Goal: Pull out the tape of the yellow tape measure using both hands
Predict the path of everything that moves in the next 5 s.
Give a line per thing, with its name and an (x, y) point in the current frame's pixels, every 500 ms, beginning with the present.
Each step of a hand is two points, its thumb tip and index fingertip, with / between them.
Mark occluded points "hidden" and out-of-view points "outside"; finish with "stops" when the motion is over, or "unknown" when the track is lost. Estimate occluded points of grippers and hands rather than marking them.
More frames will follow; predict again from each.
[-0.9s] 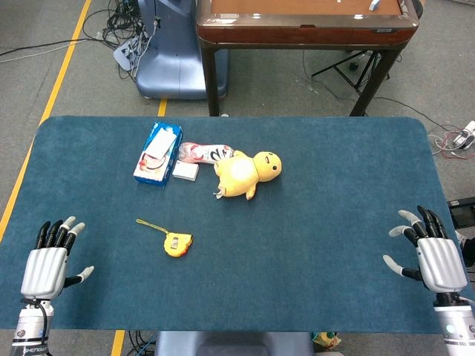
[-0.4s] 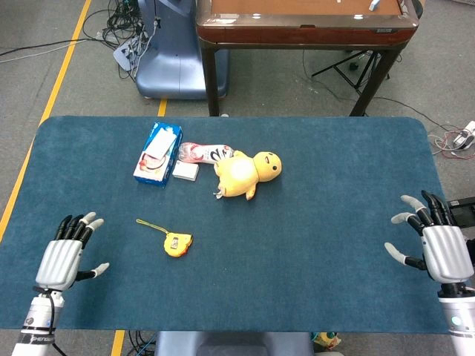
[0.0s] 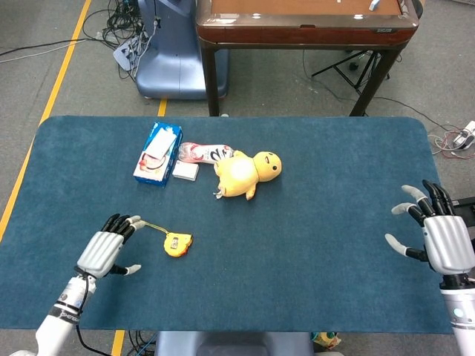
yellow tape measure: (177, 244) (177, 244) (177, 244) (178, 244) (183, 240) (198, 232) (218, 232) (225, 228) (225, 226) (223, 224) (219, 223)
left robot hand: (140, 266)/(145, 223) (163, 262)/(171, 224) (174, 261)/(182, 227) (175, 258)/(179, 230) (181, 255)/(184, 227) (196, 249)/(198, 219) (214, 249)/(219, 216) (221, 245)/(226, 212) (222, 243)/(227, 211) (220, 241)/(225, 209) (215, 240)/(220, 208)
right robot hand: (386, 235)/(392, 212) (393, 239)/(401, 216) (397, 242)/(405, 219) (399, 243)/(407, 220) (387, 246)/(394, 221) (336, 244)/(339, 216) (283, 242)/(281, 213) (250, 238)/(248, 211) (243, 238)/(241, 211) (240, 231)/(240, 214) (243, 223)/(244, 217)

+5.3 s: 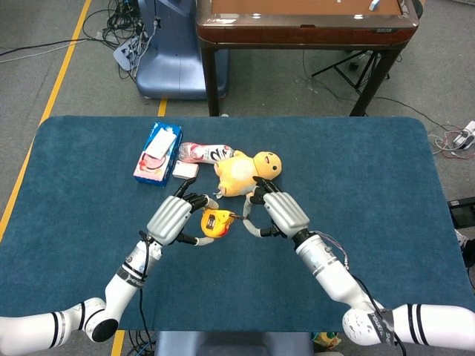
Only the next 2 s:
yellow tape measure: (217, 222) (211, 222) (189, 222) (171, 223) (165, 224)
left robot hand: (213, 240)/(217, 208) (208, 238)/(212, 207) (187, 237)/(190, 207) (169, 238)/(171, 209) (163, 239)/(165, 210)
right robot hand: (244, 220)/(245, 216) (248, 218)/(249, 214) (269, 213)/(270, 209) (292, 208)/(292, 203) (306, 202)/(306, 197)

